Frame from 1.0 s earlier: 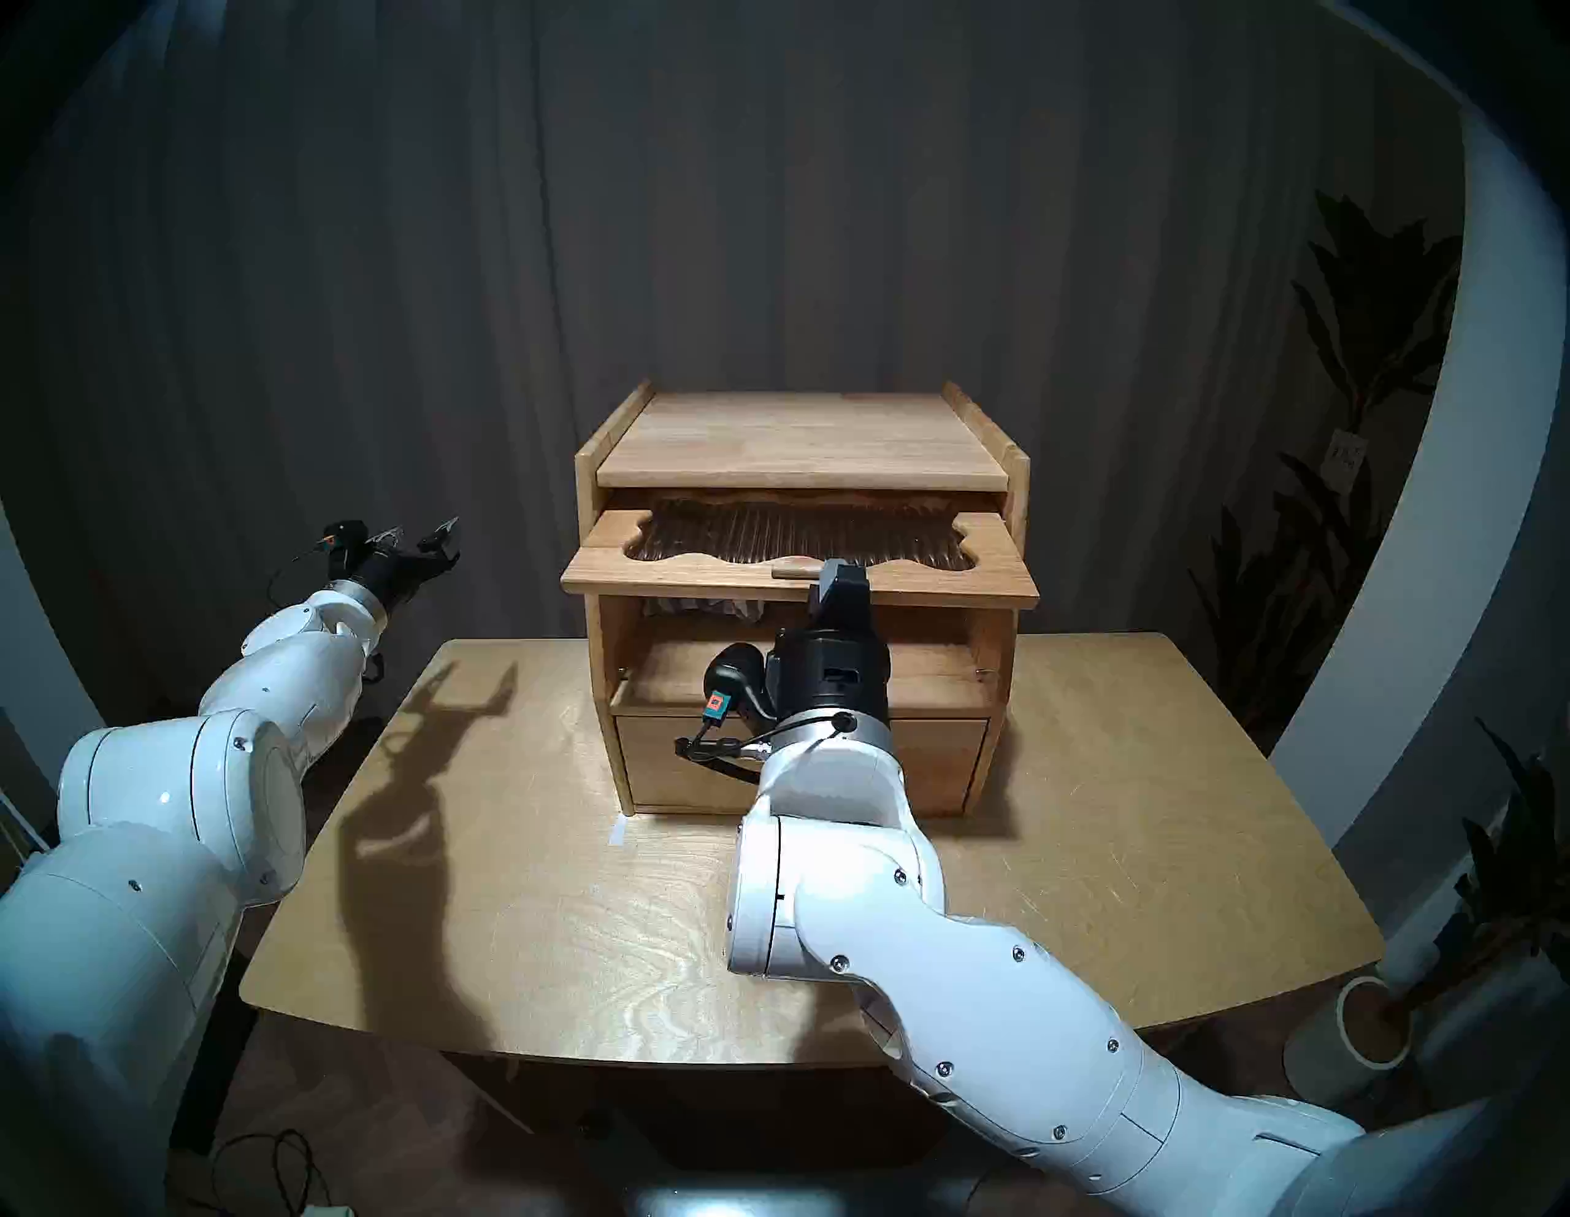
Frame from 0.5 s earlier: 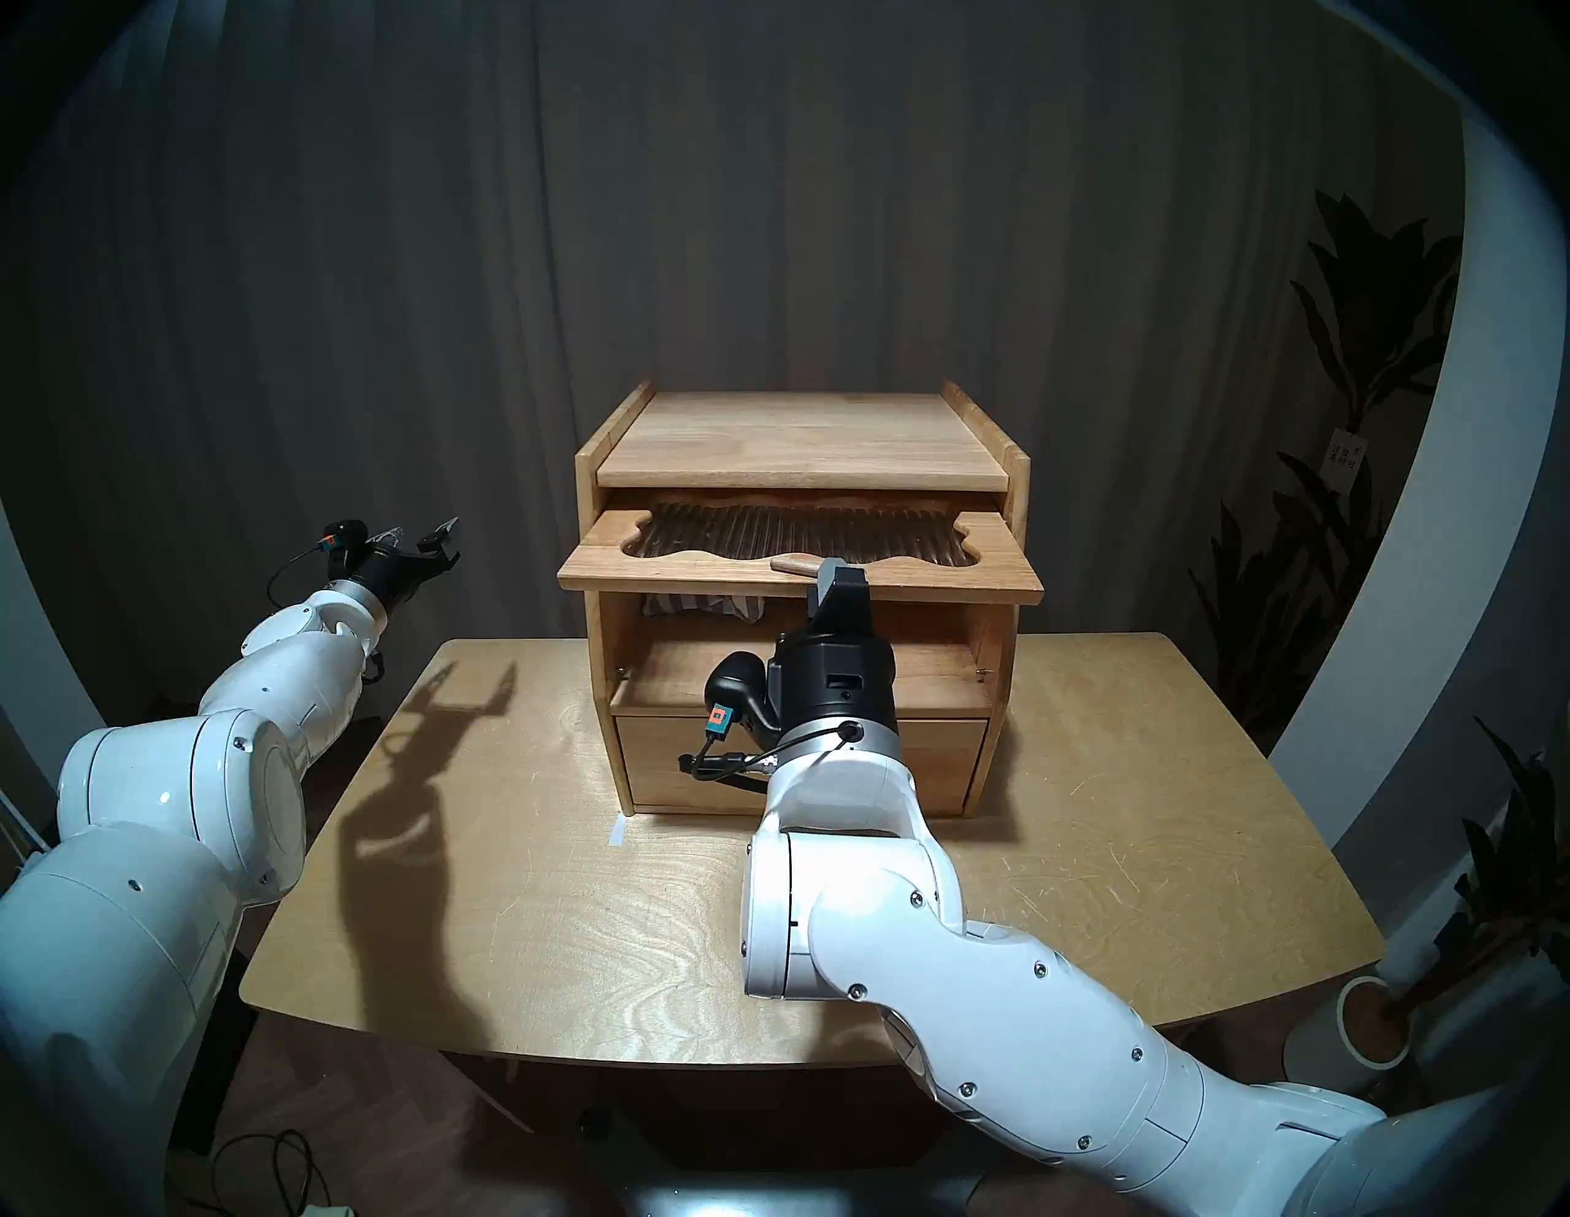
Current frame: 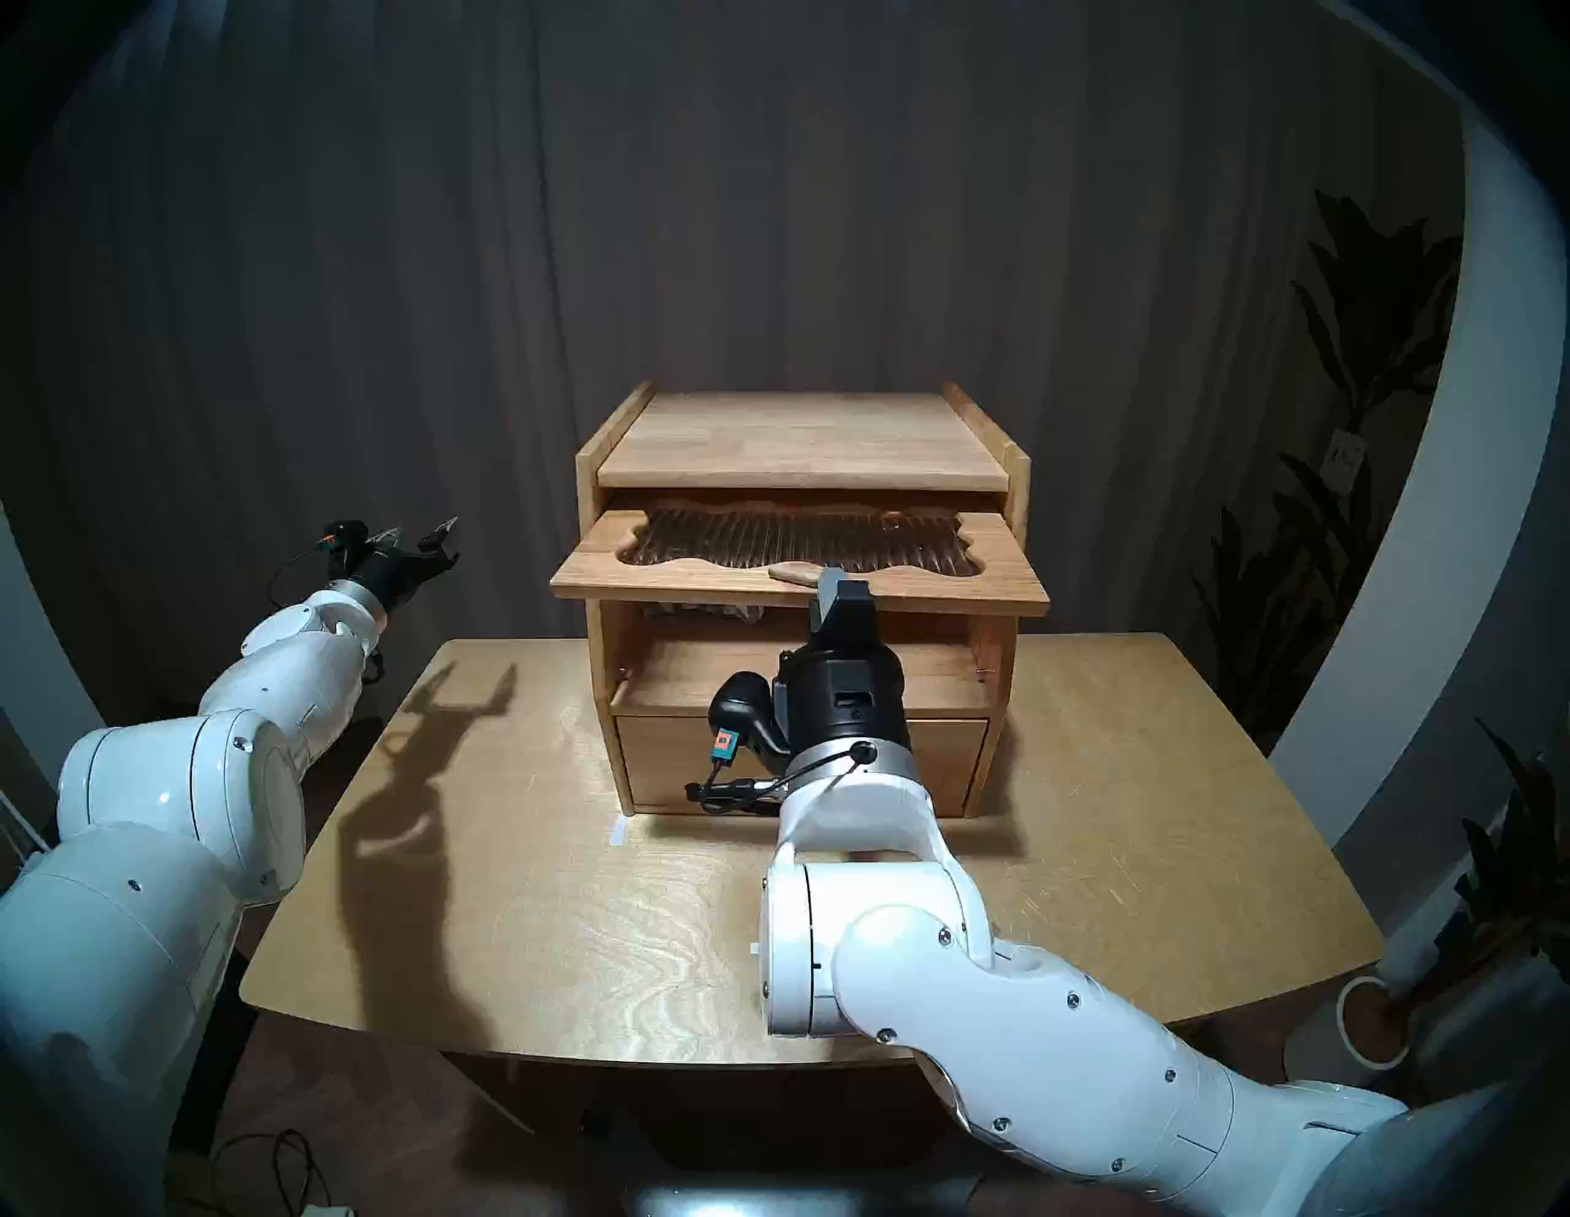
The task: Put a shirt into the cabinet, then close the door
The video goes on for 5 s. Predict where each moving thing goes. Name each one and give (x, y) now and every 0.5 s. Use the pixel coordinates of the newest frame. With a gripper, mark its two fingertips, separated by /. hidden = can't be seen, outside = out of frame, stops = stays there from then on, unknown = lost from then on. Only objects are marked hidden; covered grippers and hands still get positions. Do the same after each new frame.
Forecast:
wooden cabinet door with wavy glass window: (800, 552) (802, 560) (802, 574) (802, 588) stops
robot's left gripper: (399, 527)/(451, 518) (399, 527)/(451, 518) (399, 527)/(451, 519) (400, 527)/(451, 519) (400, 528)/(451, 520) (402, 532)/(453, 524) (402, 535)/(453, 527) (403, 540)/(455, 533) (406, 551)/(456, 544) stops
robot's right gripper: (829, 568)/(827, 577) (838, 584)/(837, 593) (841, 618)/(840, 626) (830, 747)/(831, 753) (793, 713)/(796, 785) (782, 459)/(749, 554) (950, 213)/(851, 332) (1042, 214)/(928, 320) (1111, 239)/(992, 332) (1249, 251)/(1126, 324) (1355, 289)/(1241, 338)

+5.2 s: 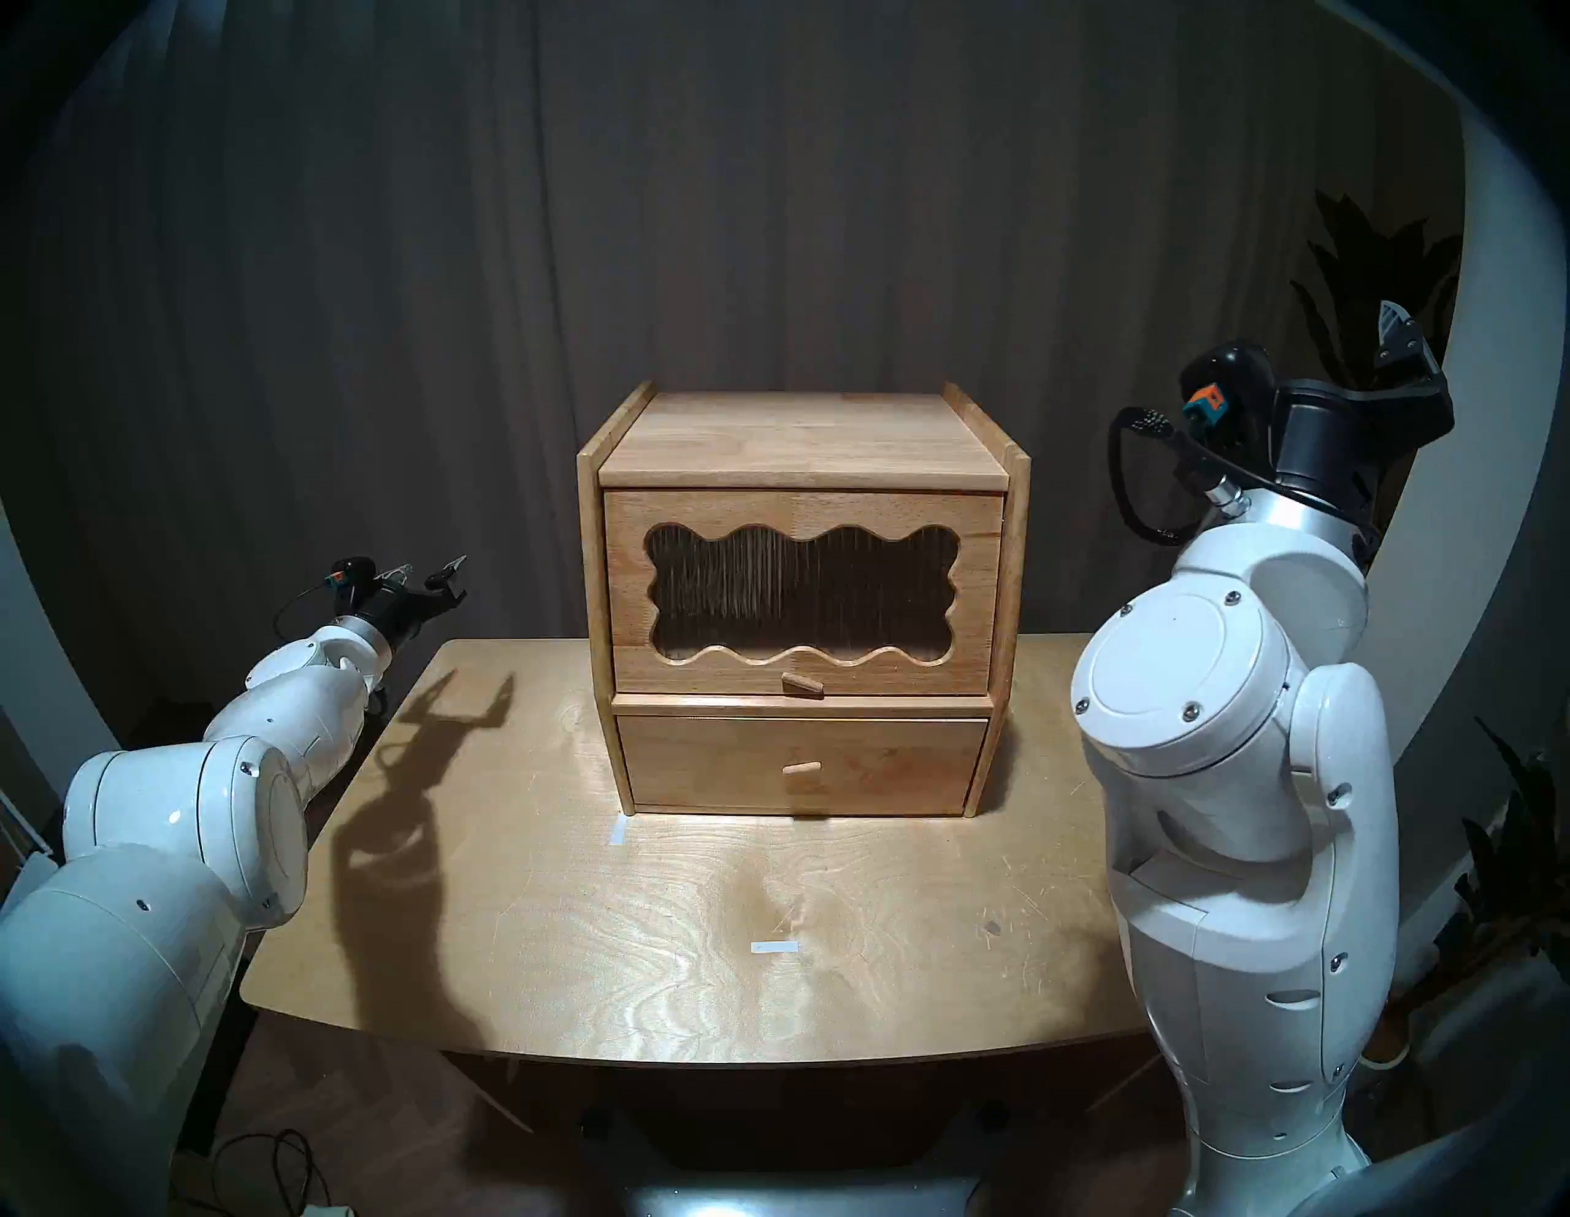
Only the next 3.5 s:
robot's left gripper: (409, 564)/(459, 557) (412, 578)/(462, 571) (413, 582)/(463, 575) (412, 578)/(462, 571) (408, 568)/(458, 560) (405, 559)/(455, 550) (402, 552)/(452, 543) (399, 536)/(449, 527)
robot's right gripper: (1385, 314)/(1277, 352) (1443, 411)/(1355, 425) (1475, 542)/(1404, 549) (1462, 720)/(1393, 732) (1450, 833)/(1395, 838) (1466, 770)/(1415, 759) (1417, 706)/(1349, 684) (1313, 609)/(1256, 580)

